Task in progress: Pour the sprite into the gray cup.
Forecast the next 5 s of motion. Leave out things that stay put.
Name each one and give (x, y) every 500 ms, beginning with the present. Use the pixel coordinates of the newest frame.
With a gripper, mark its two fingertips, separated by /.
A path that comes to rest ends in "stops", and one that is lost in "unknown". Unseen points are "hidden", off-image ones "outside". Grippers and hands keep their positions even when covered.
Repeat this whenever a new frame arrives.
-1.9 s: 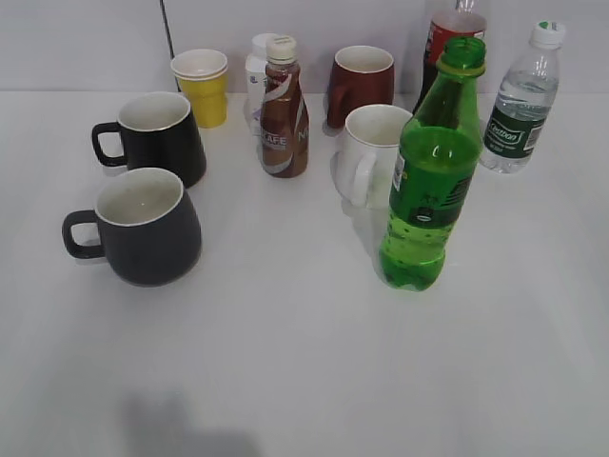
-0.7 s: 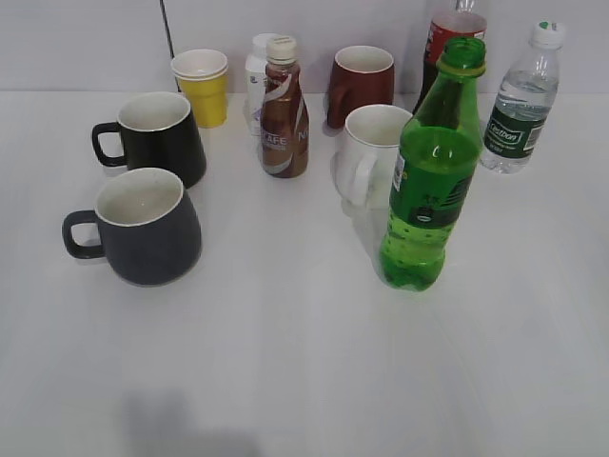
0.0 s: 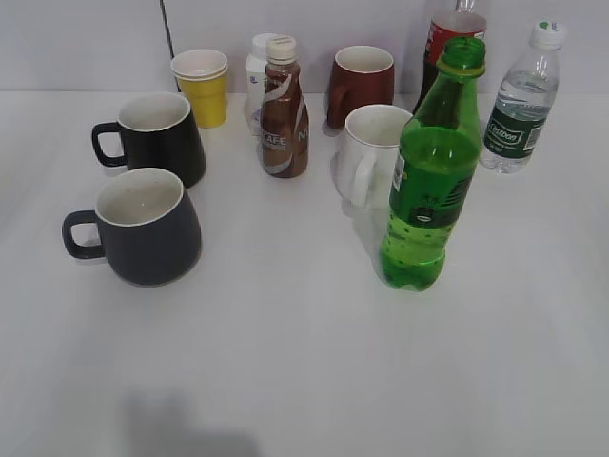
gray mug: (143, 226) (143, 226) (143, 226) (143, 225) (143, 223) (141, 221) (133, 204) (128, 188) (129, 193) (131, 196) (132, 198)
robot's left gripper: outside outside outside (12, 249)/(55, 259) (52, 225)/(89, 233) (86, 214)/(91, 215) (72, 172)/(77, 174) (68, 157)/(74, 158) (71, 164)/(76, 165) (73, 165)/(78, 167) (81, 167)/(85, 169)
robot's right gripper: outside outside outside outside outside outside outside outside (576, 250)/outside (560, 177)/(601, 165) (389, 222)/(427, 184)

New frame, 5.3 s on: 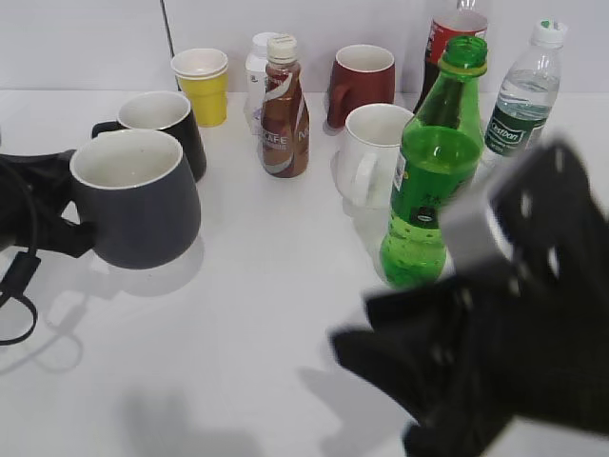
gray mug: (133, 198) (133, 201) (133, 201) (133, 200) (132, 199) (140, 206) (147, 212) (172, 219) (220, 226) (230, 247) (228, 246)
green Sprite bottle: (432, 174) (432, 174) (432, 174) (432, 174) (432, 174) (415, 164) (397, 153) (377, 139) (354, 119) (367, 101) (378, 89)
robot's left gripper: (79, 164)/(84, 166) (78, 166)/(83, 168) (79, 167)/(83, 169) (78, 167)/(83, 169) (77, 164)/(82, 166) (77, 164)/(82, 166) (77, 165)/(82, 166) (135, 174)/(139, 177) (174, 180)/(179, 183) (190, 183)/(194, 187) (183, 177)/(187, 181)
robot's right gripper: (338, 333)/(365, 305) (489, 323)/(520, 309) (475, 252)/(509, 245) (442, 240)/(511, 219) (412, 220)/(479, 212) (394, 208)/(457, 209) (387, 186)/(430, 188) (343, 173)/(382, 140) (349, 155)/(376, 105) (376, 121)/(401, 68) (402, 93)/(416, 36)

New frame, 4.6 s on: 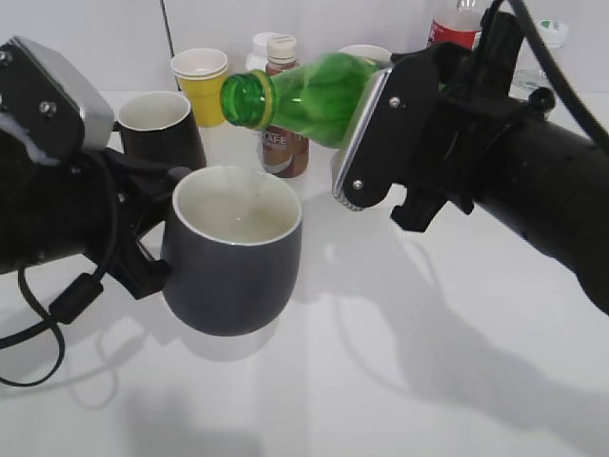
gray mug: (230, 249) (228, 245) (227, 245) (228, 243) (202, 192) (165, 164) (150, 205) (150, 224) stops
green Sprite bottle: (369, 99) (380, 87) (383, 84) (373, 101) (378, 113) (404, 108) (419, 105) (419, 105) (440, 112) (454, 145) (457, 177)
robot's left gripper: (188, 184)/(192, 188) (183, 177)/(187, 181) (183, 178)/(187, 182) (183, 178)/(187, 182) (173, 147)/(177, 151) (104, 141)/(109, 142) (90, 193)/(95, 194) (90, 205)/(102, 208) (78, 207)/(96, 211) (55, 191)/(74, 195) (52, 170)/(72, 175)
robot's right gripper: (380, 117)/(404, 64) (404, 88)/(418, 31) (406, 84)/(415, 27) (388, 120)/(405, 66) (347, 155)/(389, 124) (371, 148)/(416, 136) (371, 146)/(416, 132) (371, 146)/(416, 132) (383, 154)/(428, 143) (439, 150)/(486, 143) (412, 209)/(453, 202)

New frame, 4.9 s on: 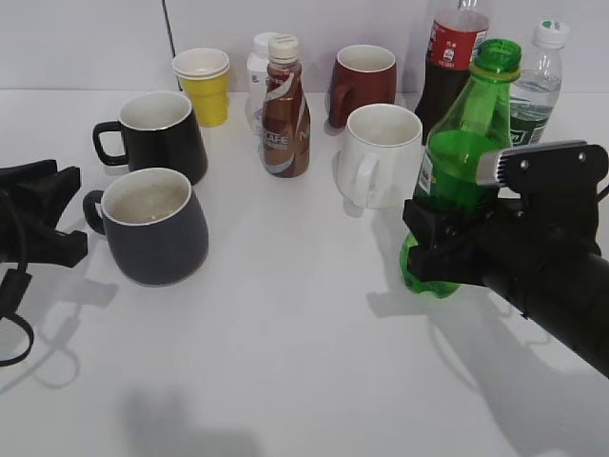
robot's left gripper: (53, 173)/(73, 179) (52, 170)/(72, 176) (50, 168)/(70, 174) (34, 140)/(56, 146) outside outside stops
robot's right gripper: (413, 208)/(454, 201) (404, 202)/(462, 191) (409, 175)/(470, 161) (444, 42)/(520, 16) outside outside outside stops

